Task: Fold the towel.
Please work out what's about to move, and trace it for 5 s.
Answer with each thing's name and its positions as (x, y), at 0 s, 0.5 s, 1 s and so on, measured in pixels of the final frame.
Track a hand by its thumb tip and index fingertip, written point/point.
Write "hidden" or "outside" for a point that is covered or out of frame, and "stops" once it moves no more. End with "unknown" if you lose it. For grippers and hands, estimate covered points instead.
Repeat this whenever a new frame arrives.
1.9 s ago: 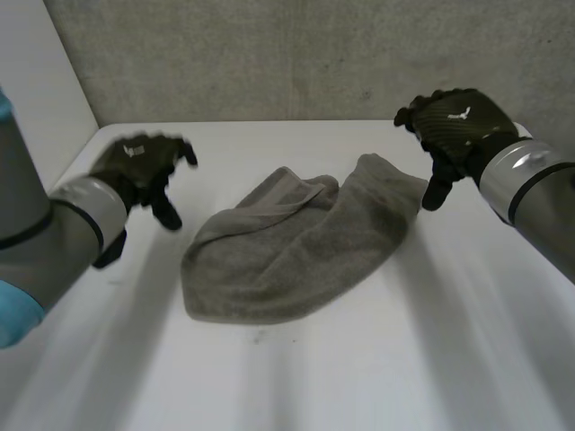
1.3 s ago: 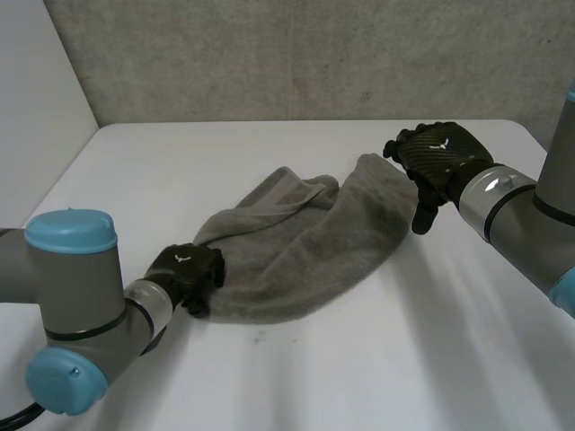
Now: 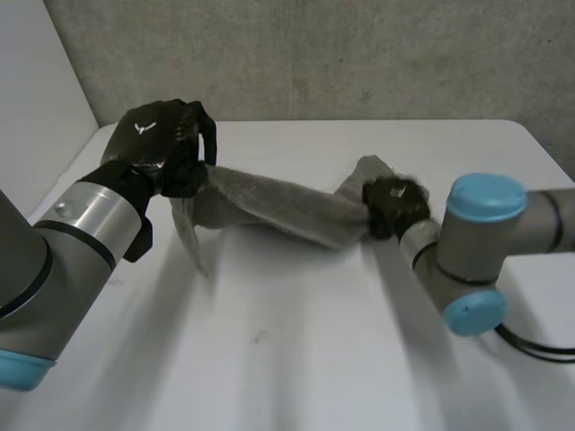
gray towel: (295, 208) (329, 238) (343, 251) (343, 251) (347, 251) (361, 257) (377, 264) (340, 125) (310, 201) (306, 229) (307, 228)
left robot hand: (199, 181)/(210, 163) (212, 215)/(223, 198) (223, 232)/(234, 202) (215, 241)/(225, 195) (224, 260)/(236, 208) (243, 266)/(255, 227) (262, 269)/(274, 246) (160, 83)/(170, 56) (167, 224)/(181, 202) (173, 257)/(188, 235) (171, 240)/(186, 217)
right robot hand: (378, 234)/(368, 207) (404, 211)/(390, 193) (426, 226)/(402, 171) (404, 280)/(391, 226) (428, 255)/(418, 222) (456, 271)/(437, 244) (481, 302)/(452, 277) (525, 71)/(509, 56) (473, 226)/(454, 211) (456, 280)/(438, 262) (455, 282)/(440, 261)

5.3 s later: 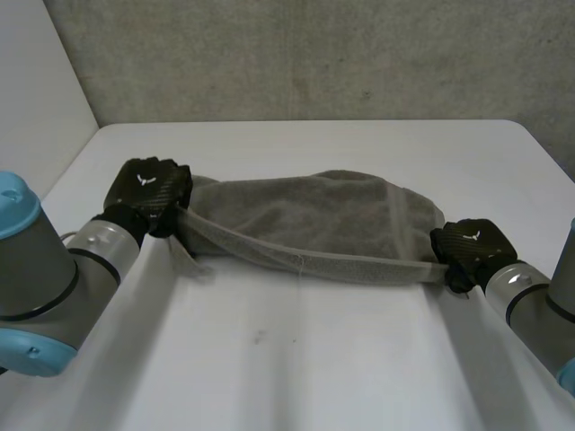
gray towel: (307, 228) (308, 219) (314, 184) (319, 265) (306, 224) (295, 203) (300, 209) (308, 236) (317, 270) (316, 270) (313, 263)
left robot hand: (170, 230)/(184, 207) (163, 232)/(175, 207) (116, 151)/(133, 117) (144, 207)/(156, 187) (150, 216)/(164, 195) (155, 246)/(169, 227) (139, 268)/(155, 246) (129, 259)/(147, 239) (123, 249)/(142, 232) (132, 247)/(154, 214) (145, 248)/(169, 192)
right robot hand: (454, 284)/(441, 260) (478, 239)/(465, 215) (526, 141)/(509, 112) (482, 189)/(461, 171) (471, 210)/(452, 189) (461, 246)/(447, 223) (481, 258)/(468, 236) (502, 261)/(483, 240) (522, 266)/(495, 246) (517, 276)/(491, 252) (506, 287)/(483, 257)

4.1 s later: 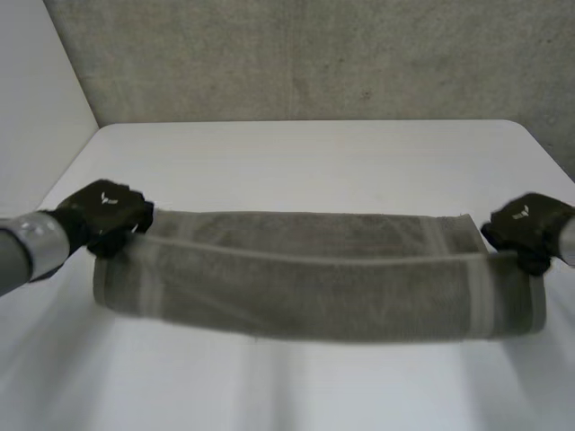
gray towel: (319, 277) (316, 269) (313, 261) (313, 254) (383, 270) (347, 272) (337, 272) (324, 274) (293, 278) (294, 278) (287, 279)
left robot hand: (121, 247)/(141, 231) (134, 248)/(157, 209) (148, 248)/(173, 188) (158, 249)/(186, 171) (154, 242)/(182, 163) (158, 234)/(183, 149) (219, 270)/(249, 191) (232, 283)/(262, 204) (184, 257)/(204, 171) (257, 288)/(279, 208) (236, 284)/(261, 202)
right robot hand: (526, 268)/(497, 248) (515, 278)/(489, 253) (504, 289)/(481, 258) (502, 290)/(485, 262) (560, 233)/(550, 204) (336, 301)/(307, 263) (375, 315)/(351, 284) (384, 320)/(359, 289) (271, 330)/(232, 282) (357, 288)/(329, 215) (343, 257)/(314, 188)

